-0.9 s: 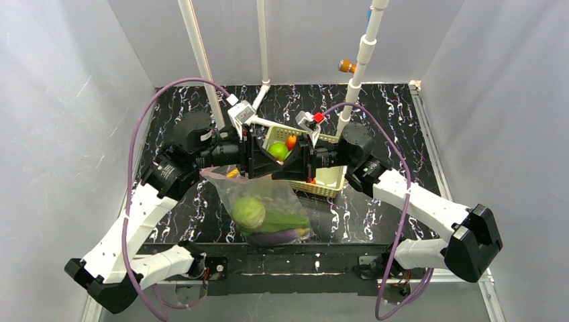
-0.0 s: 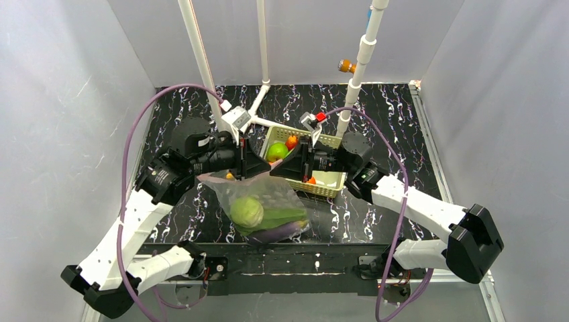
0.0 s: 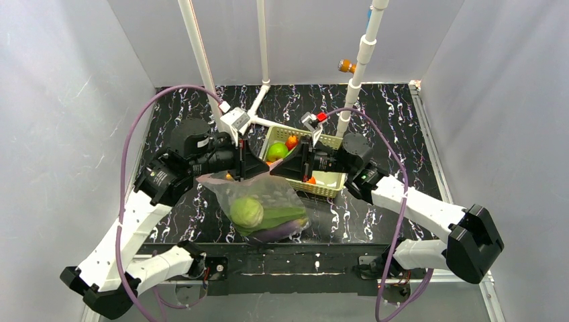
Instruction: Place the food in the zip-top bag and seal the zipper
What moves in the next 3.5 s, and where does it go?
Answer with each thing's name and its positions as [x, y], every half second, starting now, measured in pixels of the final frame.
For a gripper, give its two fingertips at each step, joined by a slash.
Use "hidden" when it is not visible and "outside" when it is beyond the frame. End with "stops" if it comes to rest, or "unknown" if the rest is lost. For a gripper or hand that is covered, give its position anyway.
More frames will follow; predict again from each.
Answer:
clear zip-top bag with vegetables: [258, 205] [262, 199] [264, 194] [255, 189] [239, 190] [229, 189] stops
robot's left gripper: [268, 167]/[268, 167] [237, 183]/[238, 183] [221, 191]/[222, 191] [182, 182]/[209, 191] [184, 184]/[211, 194] [186, 185]/[213, 194] [167, 180]/[193, 189] [159, 173]/[186, 181]
robot's right gripper: [270, 169]/[270, 169] [286, 151]/[286, 151] [286, 151]/[286, 151] [251, 138]/[251, 138] [206, 149]/[206, 149] [220, 156]/[237, 149] [314, 151]/[340, 137] [389, 159]/[417, 151]

